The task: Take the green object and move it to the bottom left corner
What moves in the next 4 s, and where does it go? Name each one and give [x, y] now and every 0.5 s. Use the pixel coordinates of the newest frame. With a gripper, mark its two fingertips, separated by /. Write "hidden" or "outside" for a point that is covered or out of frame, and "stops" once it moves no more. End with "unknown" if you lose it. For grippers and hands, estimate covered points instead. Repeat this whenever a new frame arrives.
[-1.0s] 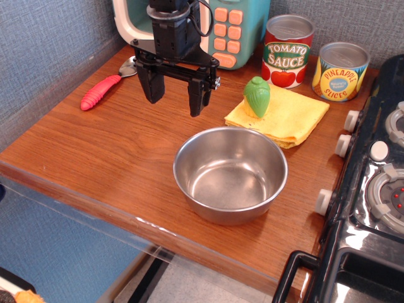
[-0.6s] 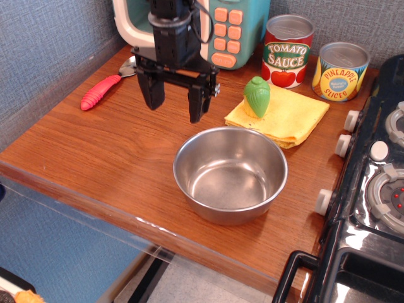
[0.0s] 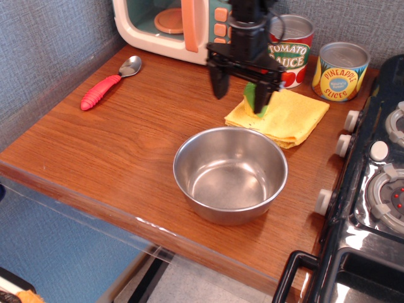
green and yellow toy corn: [257, 97] [259, 98] [245, 90] [210, 68] [153, 100] [90, 144] [75, 157] stops
black robot gripper: [219, 98]/[258, 112] [239, 95]/[276, 107] [227, 88]/[256, 96] [189, 66]/[221, 73] [130, 98]/[163, 105] [66, 144]/[99, 151] [46, 145]/[82, 153] [32, 115]/[77, 126] [50, 101]/[97, 116]

